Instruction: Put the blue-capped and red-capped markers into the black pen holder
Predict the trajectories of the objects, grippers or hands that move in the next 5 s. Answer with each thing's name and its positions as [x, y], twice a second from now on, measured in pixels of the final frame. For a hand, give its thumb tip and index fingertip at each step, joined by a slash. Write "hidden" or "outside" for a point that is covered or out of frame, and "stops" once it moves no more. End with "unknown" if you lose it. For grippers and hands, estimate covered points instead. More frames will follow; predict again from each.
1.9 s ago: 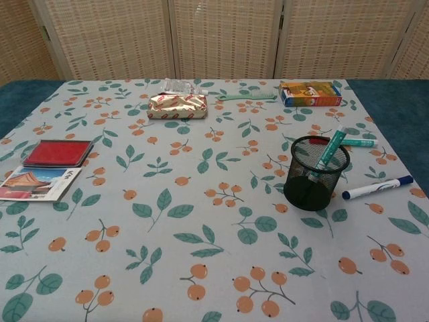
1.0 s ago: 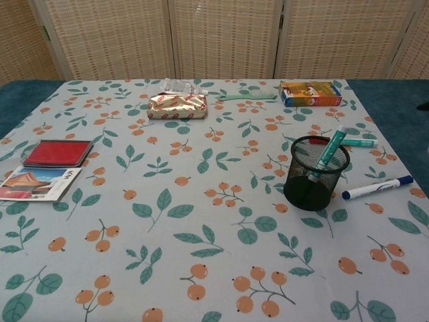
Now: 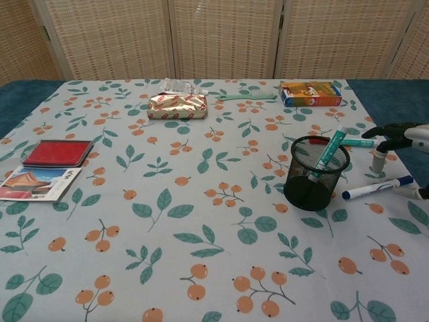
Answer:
blue-capped white marker: [377, 187] [377, 187] [377, 188] [379, 185] [394, 153] [399, 96] [319, 103] [309, 139] [308, 164] [312, 171] [312, 171]
right robot hand: [394, 191]/[377, 172] [379, 193]/[366, 178] [371, 195]/[359, 184] [367, 193]/[361, 182] [382, 160]/[381, 144] [391, 99]/[395, 74] [312, 101]/[318, 74] [306, 124]/[307, 73] [353, 94]/[365, 36] [414, 71]/[426, 29] [419, 112]/[404, 89]

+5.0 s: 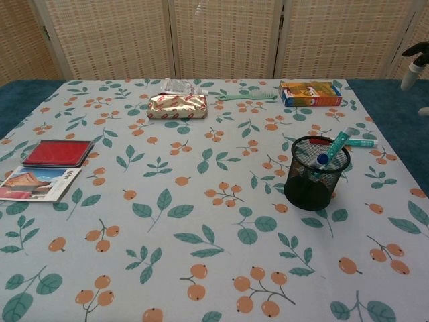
red-capped green marker: [343, 142] [343, 142] [343, 142] [343, 142] [343, 142] [343, 142] [342, 139] [346, 82] [331, 65] [318, 88] [315, 124]
right robot hand: [419, 112]/[404, 89] [377, 122]/[369, 105] [356, 126]/[353, 115] [343, 135]/[339, 124] [335, 144]/[330, 133] [334, 145]/[328, 138] [333, 140]/[328, 134] [333, 81]/[333, 68] [320, 63]/[325, 45] [309, 85]/[317, 67] [306, 119]/[314, 102]

